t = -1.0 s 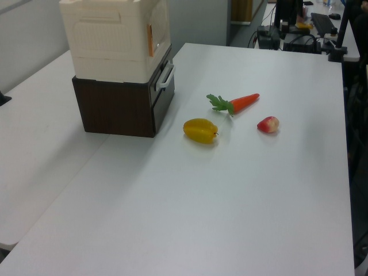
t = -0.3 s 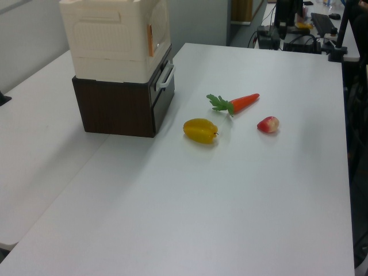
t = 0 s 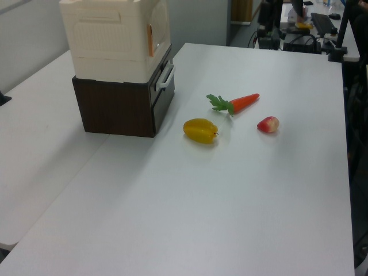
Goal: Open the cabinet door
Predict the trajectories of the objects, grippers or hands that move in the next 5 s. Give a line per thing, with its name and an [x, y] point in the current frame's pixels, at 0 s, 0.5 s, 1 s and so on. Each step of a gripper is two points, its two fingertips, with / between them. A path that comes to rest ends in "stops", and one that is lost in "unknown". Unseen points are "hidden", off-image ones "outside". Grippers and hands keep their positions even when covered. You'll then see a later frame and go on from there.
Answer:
cream cabinet door with orange handle: [159, 28] [159, 28] [159, 28] [159, 28] [159, 28] [158, 28] [158, 28] [159, 28] [162, 28] [175, 27] [191, 23]
gripper: [266, 31]/[259, 36] [223, 22]/[215, 27] [185, 30]/[176, 37] [168, 31]/[158, 38] [159, 33]/[147, 40] [156, 36]/[144, 43] [148, 42]/[146, 43] [149, 42]/[147, 43] [161, 42]/[159, 44] [187, 41]/[185, 43] [233, 42]/[228, 45]

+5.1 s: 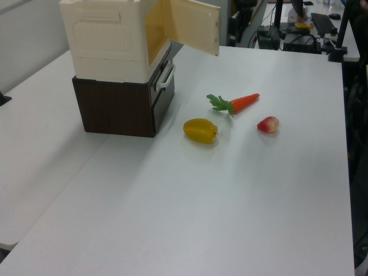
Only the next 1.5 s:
cream cabinet door with orange handle: [193, 23] [200, 18] [202, 16] [203, 15]
gripper: [237, 41]/[232, 45] [274, 25]/[263, 32] [280, 30]/[271, 38] [282, 23]/[275, 31]

